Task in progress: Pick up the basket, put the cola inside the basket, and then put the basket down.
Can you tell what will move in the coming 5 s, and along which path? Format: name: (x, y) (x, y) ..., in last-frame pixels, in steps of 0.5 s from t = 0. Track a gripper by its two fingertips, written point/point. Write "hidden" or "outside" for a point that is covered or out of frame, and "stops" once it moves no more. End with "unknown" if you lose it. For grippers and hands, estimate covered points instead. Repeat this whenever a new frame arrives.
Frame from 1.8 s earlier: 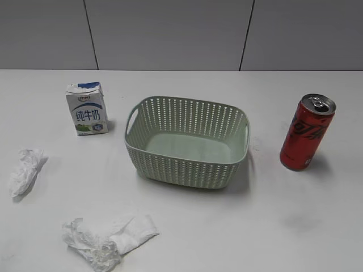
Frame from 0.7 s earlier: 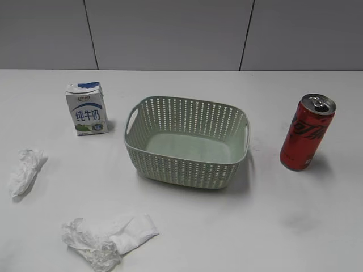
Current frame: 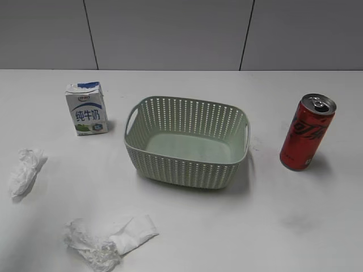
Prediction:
green perforated basket: (187, 143) (187, 143) (187, 143) (187, 143) (187, 143) (185, 147) (189, 127) (188, 128) (186, 138) (183, 147) (182, 147)
robot's left gripper: outside (73, 60)/(103, 66) (102, 100)/(129, 110) (122, 123)/(146, 131) (130, 137)/(146, 141) (136, 143)/(136, 143) (133, 118)/(133, 118) (128, 140)/(128, 140) (125, 154)/(125, 154) (123, 151)/(123, 151) (122, 151)/(122, 151)

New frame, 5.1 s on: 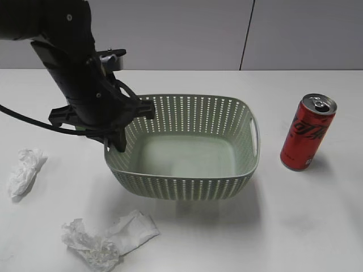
green perforated basket: (182, 147) (182, 148) (181, 149) (180, 151) (179, 154) (178, 157) stops
robot's left gripper: (122, 151)/(122, 151) (121, 152)/(121, 152) (121, 152)/(121, 152) (121, 154)/(121, 154) (120, 156)/(120, 156) (117, 159)/(117, 159) stops
robot's right gripper: outside (326, 90)/(362, 85) (315, 108)/(349, 103) (329, 84)/outside outside outside outside outside outside outside outside

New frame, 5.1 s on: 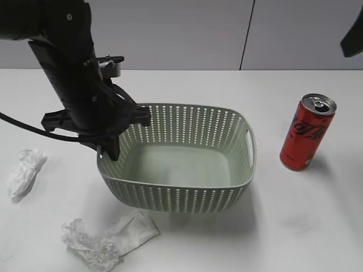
green perforated basket: (176, 158) (177, 154) (179, 152) (180, 151) (181, 151) (182, 152) (183, 154) (184, 156) stops
red cola can: (307, 132) (307, 132) (307, 132) (307, 132) (318, 121) (329, 109) (292, 99) (238, 97) (215, 138) (212, 145) (210, 147)
robot's left gripper: (115, 159)/(115, 159) (116, 156)/(116, 156) (118, 154)/(118, 154) (119, 153)/(119, 153) (120, 152)/(120, 152) (120, 152)/(120, 152) (126, 159)/(126, 159) stops
robot's right gripper: (352, 46)/outside (307, 91)/(341, 89) (297, 103)/(330, 101) (298, 122)/(330, 120) (300, 122)/(328, 120) (314, 114)/(342, 111) (316, 59)/(348, 52) (228, 87)/(257, 74) (202, 135)/(227, 123) (198, 138)/(230, 123) (204, 78)/(240, 65)

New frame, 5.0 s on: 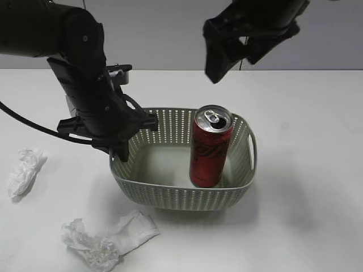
green perforated basket: (183, 159) (183, 163) (183, 164) (183, 164) (188, 154) (201, 139) (208, 142) stops
red cola can: (210, 147) (211, 149) (210, 150) (210, 150) (215, 140) (225, 126) (229, 130) stops
robot's left gripper: (125, 160)/(125, 160) (124, 165)/(124, 165) (124, 166)/(124, 166) (124, 166)/(124, 166) (126, 163)/(126, 163) (148, 138)/(148, 138) (154, 145)/(159, 145) (132, 127)/(165, 125) (28, 78)/(63, 74) outside/(9, 42) outside
robot's right gripper: (212, 74)/(247, 61) (322, 52)/(358, 46) outside outside outside outside stops

